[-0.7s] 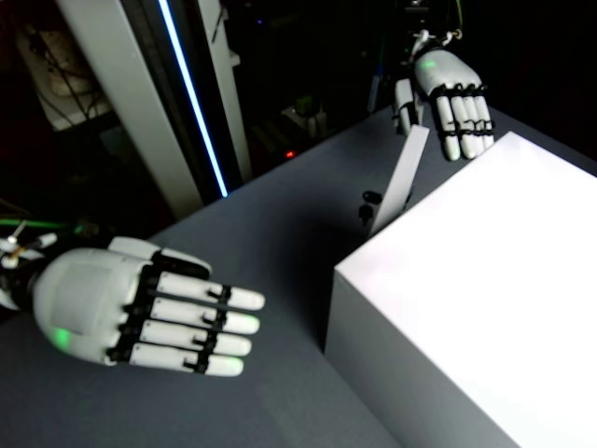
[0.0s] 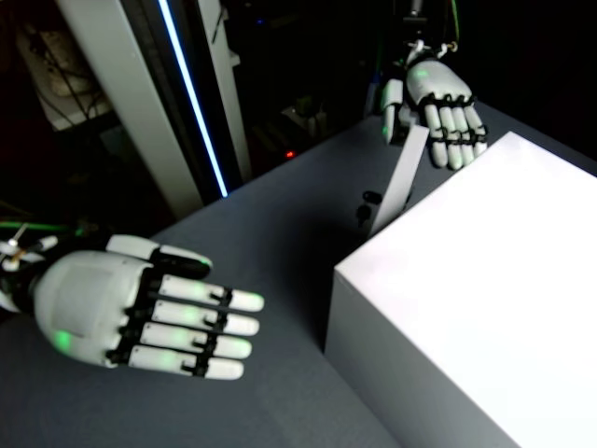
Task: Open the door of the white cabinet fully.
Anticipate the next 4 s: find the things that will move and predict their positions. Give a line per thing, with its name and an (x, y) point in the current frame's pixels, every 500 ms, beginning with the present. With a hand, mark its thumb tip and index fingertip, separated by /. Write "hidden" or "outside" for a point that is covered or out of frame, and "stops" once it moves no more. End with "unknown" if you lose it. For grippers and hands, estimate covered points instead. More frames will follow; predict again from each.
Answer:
white cabinet door: (389, 211) (386, 211) (383, 211) (375, 211) (360, 213) (337, 218) (317, 224) (303, 229) (290, 235)
right robot hand: (388, 143)/(440, 167) (382, 146)/(430, 171) (375, 149)/(419, 176) (366, 152)/(404, 180) (351, 155)/(380, 186) (333, 159)/(351, 194) (321, 162)/(330, 197) stops

